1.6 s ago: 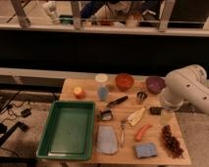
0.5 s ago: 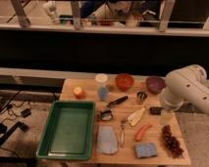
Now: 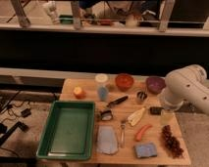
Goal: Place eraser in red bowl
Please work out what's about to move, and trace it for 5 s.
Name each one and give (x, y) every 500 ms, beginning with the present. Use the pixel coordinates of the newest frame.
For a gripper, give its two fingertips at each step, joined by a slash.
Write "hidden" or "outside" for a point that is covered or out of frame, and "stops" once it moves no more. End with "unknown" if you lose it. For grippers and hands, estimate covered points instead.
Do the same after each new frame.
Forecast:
robot's right gripper: (163, 122)/(157, 98) (163, 122)/(157, 98) (162, 120)/(156, 97) (162, 117)/(155, 94) (160, 115)/(155, 94) (161, 113)/(157, 94) (162, 116)/(160, 98) (160, 117)/(158, 100) (160, 119)/(157, 101) (160, 120)/(157, 104) (159, 115)/(158, 109)

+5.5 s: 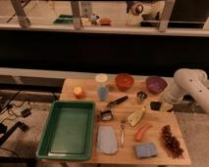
black eraser: (161, 107) (154, 97) (146, 88) (139, 83) (133, 82) (129, 82) (127, 82) (126, 80) (127, 79) (127, 78) (126, 80)
robot's right gripper: (160, 105)/(159, 103) (149, 93)/(148, 92) (143, 85)/(143, 84) (138, 80)/(137, 79) (131, 81)/(131, 80) (127, 80)/(127, 79) (125, 80)/(125, 79) (125, 78)/(125, 77) (126, 78)/(125, 75) (127, 83)/(124, 70) (128, 85)/(123, 68)

